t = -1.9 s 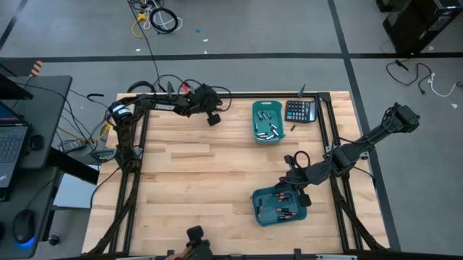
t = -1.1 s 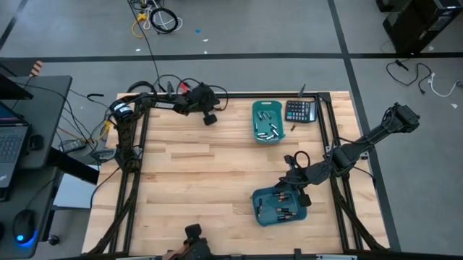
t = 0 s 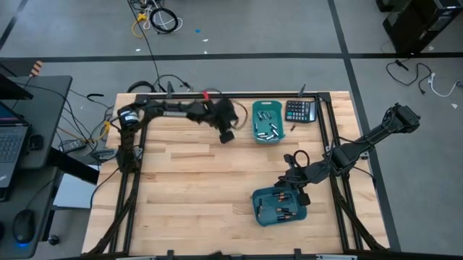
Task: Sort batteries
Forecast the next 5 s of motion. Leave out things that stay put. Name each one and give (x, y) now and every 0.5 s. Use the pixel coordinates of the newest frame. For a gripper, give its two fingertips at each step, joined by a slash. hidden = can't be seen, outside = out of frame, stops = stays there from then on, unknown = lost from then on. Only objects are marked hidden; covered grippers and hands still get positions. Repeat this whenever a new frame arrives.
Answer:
robot's left gripper: (229, 125)/(230, 126) (243, 124)/(243, 125) (247, 135)/(248, 137) (249, 132)/(252, 138) (250, 134)/(253, 140) (249, 134)/(251, 137) (248, 136)/(249, 136) (244, 137)/(245, 137) (244, 137)/(245, 137) (241, 133)/(241, 133) (235, 156)/(236, 157)
robot's right gripper: (275, 187)/(275, 187) (277, 189)/(277, 189) (277, 190)/(277, 190) (277, 190)/(277, 190) (277, 190)/(277, 190) (277, 190)/(277, 189) (276, 190)/(276, 190) (275, 191)/(275, 191) (273, 186)/(273, 186) (272, 170)/(272, 170) (272, 168)/(272, 168)

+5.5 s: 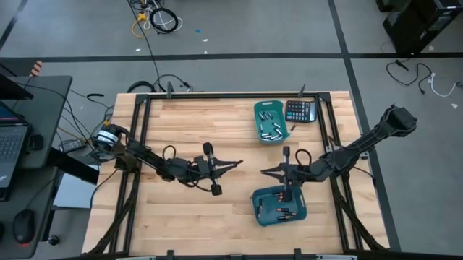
black and copper battery: (239, 162) (245, 164) (250, 166) (255, 170) (257, 173) (258, 171) (260, 170) (267, 177) (279, 194) stops
robot's left gripper: (236, 163)/(236, 164) (236, 163)/(236, 164) (244, 166)/(244, 167) (252, 171)/(252, 172) (254, 171)/(254, 173) (254, 169)/(255, 170) (255, 167)/(255, 171) (243, 157)/(249, 168) (235, 162)/(242, 172) (228, 179)/(232, 190) (227, 195)/(227, 207)
robot's right gripper: (261, 172)/(261, 172) (261, 174)/(261, 174) (260, 171)/(260, 171) (263, 171)/(263, 169) (259, 177)/(259, 168) (256, 172)/(257, 164) (256, 169)/(256, 168) (266, 182)/(265, 181) (285, 208)/(284, 207) stops

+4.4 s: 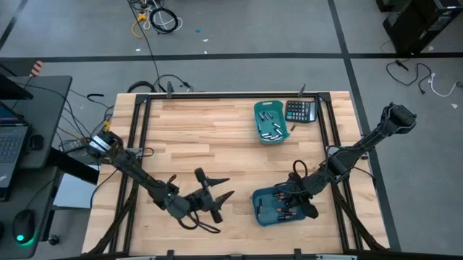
black and copper battery: hidden hidden hidden hidden hidden hidden hidden (261, 175) (259, 169) (257, 162) (255, 156)
robot's left gripper: (230, 178)/(234, 190) (227, 198)/(227, 210) (228, 187)/(229, 198) (236, 188)/(237, 197) (247, 196)/(247, 196) (254, 197)/(254, 197) (256, 184)/(256, 184) (245, 192)/(245, 194) (247, 188)/(250, 197) (250, 190)/(252, 199) (251, 189)/(253, 195)
robot's right gripper: (287, 208)/(286, 206) (285, 207)/(285, 204) (286, 205)/(285, 202) (284, 202)/(283, 198) (280, 186)/(279, 183) (279, 182)/(279, 181) (277, 178)/(277, 178) stops

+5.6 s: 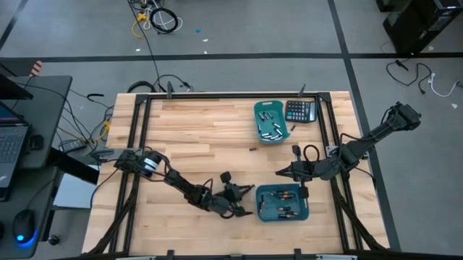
black and copper battery: (251, 186) (242, 165) (245, 159) (249, 158) (249, 155) (250, 153) (251, 151) (252, 149) (257, 154) (264, 162) (271, 171)
robot's left gripper: (250, 186)/(250, 186) (237, 162)/(237, 162) (245, 160)/(245, 161) (247, 153)/(247, 154) (246, 154)/(247, 155) (247, 151)/(247, 153) (247, 149)/(247, 151) (250, 147)/(250, 148) (250, 145)/(250, 149) (250, 138)/(253, 147) (239, 131)/(244, 139)
robot's right gripper: (276, 174)/(276, 174) (271, 152)/(271, 152) (268, 158)/(268, 158) (257, 161)/(257, 156) (251, 159)/(250, 149) (251, 158)/(251, 151) (251, 150)/(250, 149) (251, 152)/(251, 144) (251, 146)/(251, 145) (252, 141)/(252, 140) (263, 165)/(263, 164)

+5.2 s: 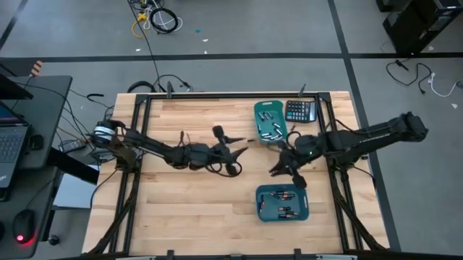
black and copper battery: (273, 174) hidden (293, 206) stops
robot's left gripper: (245, 137)/(248, 145) (242, 150)/(243, 157) (243, 142)/(245, 149) (254, 137)/(256, 144) (249, 133)/(251, 139) (249, 137)/(251, 143) (249, 140)/(251, 146) (248, 142)/(248, 143) (246, 142)/(246, 142) (242, 141)/(242, 141) (246, 139)/(246, 140)
robot's right gripper: (270, 174)/(270, 173) (294, 195)/(293, 193) (293, 194)/(291, 190) (289, 165)/(289, 161) (289, 165)/(288, 161) (288, 165)/(287, 161) (287, 164)/(286, 160) (286, 165)/(285, 161) (285, 165)/(284, 161) (284, 165)/(283, 161) (281, 165)/(281, 161)

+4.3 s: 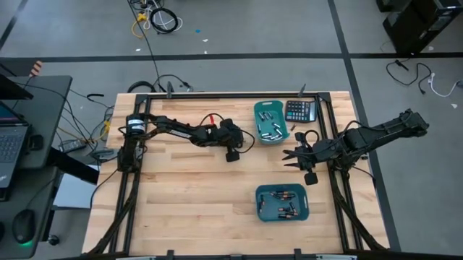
black and copper battery: hidden hidden hidden (266, 179) (272, 187) (273, 191) (270, 196) (268, 199) stops
robot's left gripper: (240, 141)/(240, 141) (244, 141)/(244, 141) (258, 145)/(258, 146) (263, 178)/(263, 179) (270, 188)/(270, 188) (268, 188)/(268, 189) (265, 195)/(265, 197) (264, 195)/(264, 199) (269, 192)/(269, 198) (250, 168)/(250, 174) (226, 149)/(227, 154)
robot's right gripper: (285, 165)/(284, 161) (284, 165)/(283, 161) (279, 164)/(278, 160) (279, 167)/(278, 162) (281, 169)/(279, 165) (282, 169)/(281, 164) (283, 168)/(282, 164) (284, 168)/(282, 164) (283, 151)/(283, 146) (292, 126)/(294, 124) (295, 118)/(297, 117)

